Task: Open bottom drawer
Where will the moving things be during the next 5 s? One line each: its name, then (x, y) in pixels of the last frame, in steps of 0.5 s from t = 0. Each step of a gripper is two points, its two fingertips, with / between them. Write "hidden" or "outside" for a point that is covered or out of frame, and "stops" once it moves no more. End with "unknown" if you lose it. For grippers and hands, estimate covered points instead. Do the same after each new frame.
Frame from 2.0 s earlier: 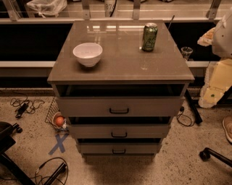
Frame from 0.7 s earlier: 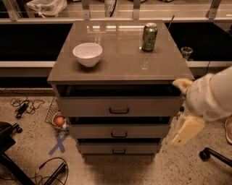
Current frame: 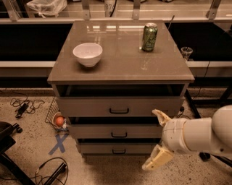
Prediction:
robot gripper with yellow fingers: (153, 111)/(144, 168) (154, 112)/(139, 166) (154, 112)/(138, 164) (151, 126)/(136, 173) (148, 141)/(134, 182) (147, 143)/(135, 181) (147, 144)/(136, 180) (146, 142)/(135, 175) (146, 140)/(135, 171) (145, 140)/(134, 168) (144, 139)/(133, 165)

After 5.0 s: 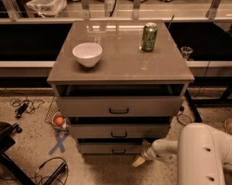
robot gripper with yellow fingers: (144, 139)/(133, 165) (140, 141)/(132, 158) (141, 147)/(137, 156) (144, 152)/(142, 158) (143, 150)/(141, 158) (143, 148)/(140, 159) (143, 139)/(137, 162) (143, 144)/(139, 161) (143, 146)/(140, 161) (146, 141)/(139, 167) (147, 139)/(139, 169)

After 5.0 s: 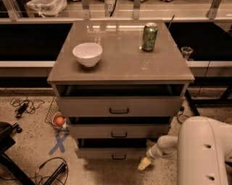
grey drawer with black handle: (119, 150) (119, 150) (119, 151) (119, 152) (119, 154) (119, 155) (119, 158) (119, 159) (119, 163) (119, 163) (119, 166)
robot gripper with yellow fingers: (147, 139)/(139, 169) (142, 141)/(134, 168) (139, 145)/(133, 166) (137, 150)/(134, 164) (135, 156)/(135, 162) (135, 157)/(135, 163) (136, 164)/(134, 170) (136, 166)/(135, 173) (136, 175)/(136, 181) (137, 176)/(136, 182) (138, 182)/(138, 184)

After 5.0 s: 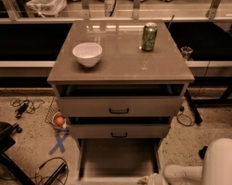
robot gripper with yellow fingers: (138, 182)/(138, 184) (138, 182)/(137, 184) (137, 182)/(137, 184) (139, 178)/(137, 184) (143, 168)/(138, 184) (144, 162)/(138, 184) (142, 160)/(138, 184) (140, 162)/(139, 176) (140, 162)/(139, 164) (140, 161)/(139, 164) (139, 164)/(138, 167)

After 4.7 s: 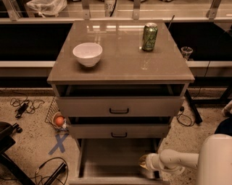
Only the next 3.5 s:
robot gripper with yellow fingers: (140, 161)/(140, 164) (138, 165)/(138, 168) (136, 170)/(136, 173) (135, 174)/(135, 177) (135, 176)/(135, 179) (135, 178)/(135, 181) (135, 172)/(134, 183) (137, 165)/(134, 184)

